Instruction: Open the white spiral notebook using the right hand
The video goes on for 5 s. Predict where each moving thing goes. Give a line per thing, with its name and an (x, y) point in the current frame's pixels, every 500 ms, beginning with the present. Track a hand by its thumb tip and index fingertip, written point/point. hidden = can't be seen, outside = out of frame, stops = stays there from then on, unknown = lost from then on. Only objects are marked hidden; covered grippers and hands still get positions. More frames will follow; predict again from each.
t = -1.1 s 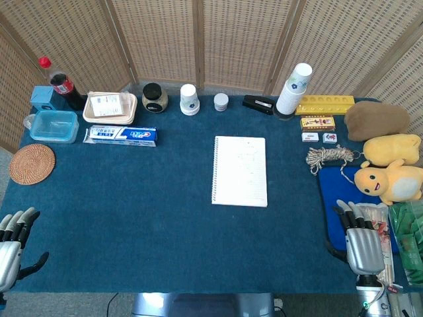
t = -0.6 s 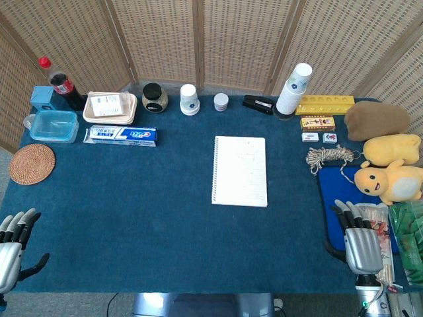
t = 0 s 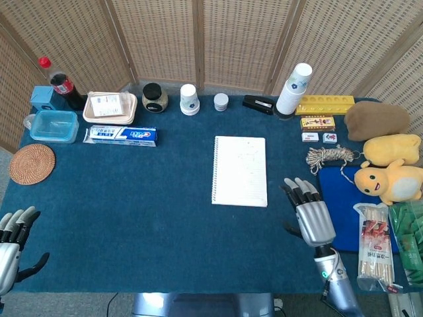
white spiral notebook: (239, 171) (239, 171) (239, 171) (239, 171) (239, 171) (239, 168) (237, 164) (236, 163) (231, 165) (215, 168) (215, 168)
left robot hand: (48, 254)/(40, 212) (55, 248)/(49, 206) (55, 246)/(50, 204) (54, 247)/(47, 205) (53, 248)/(46, 206) (52, 249)/(45, 207) (53, 251)/(45, 209) (51, 252)/(43, 210) (48, 252)/(39, 211) (47, 254)/(37, 213) (42, 257)/(34, 216)
right robot hand: (284, 224)/(282, 186) (260, 214)/(254, 179) (254, 207)/(247, 174) (258, 208)/(249, 175) (260, 206)/(252, 174) (261, 199)/(255, 168) (250, 192)/(248, 158) (229, 192)/(227, 155) (207, 190)/(203, 152) (200, 194)/(193, 154) (239, 210)/(230, 171)

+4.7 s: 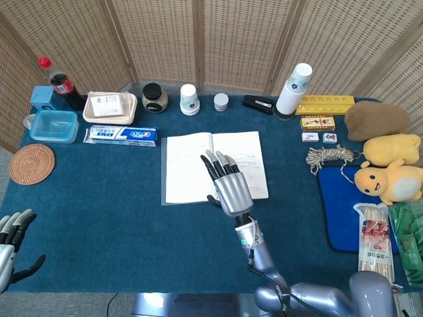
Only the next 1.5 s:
left robot hand: (44, 256)/(36, 214) (41, 258)/(33, 217) (41, 262)/(32, 220) (41, 264)/(32, 223)
right robot hand: (208, 196)/(201, 156) (259, 219)/(249, 181) (291, 237)/(288, 198) (316, 251)/(320, 212)

